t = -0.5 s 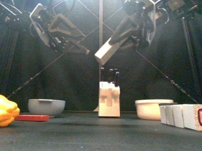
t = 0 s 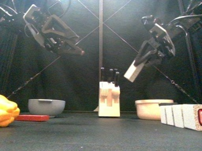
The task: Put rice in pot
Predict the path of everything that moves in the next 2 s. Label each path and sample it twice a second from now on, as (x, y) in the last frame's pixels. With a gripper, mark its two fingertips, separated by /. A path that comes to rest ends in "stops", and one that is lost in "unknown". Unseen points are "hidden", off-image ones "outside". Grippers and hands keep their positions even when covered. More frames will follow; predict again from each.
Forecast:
white rice box: (136, 68) (144, 88) (148, 102) (148, 107) (147, 107)
left gripper: (79, 38)/(83, 53) (78, 39)/(83, 54) (77, 41)/(82, 55) stops
right gripper: (135, 65)/(142, 67) (143, 86)/(150, 86) (147, 99)/(154, 99) (146, 102)/(158, 102) (145, 93)/(157, 94)

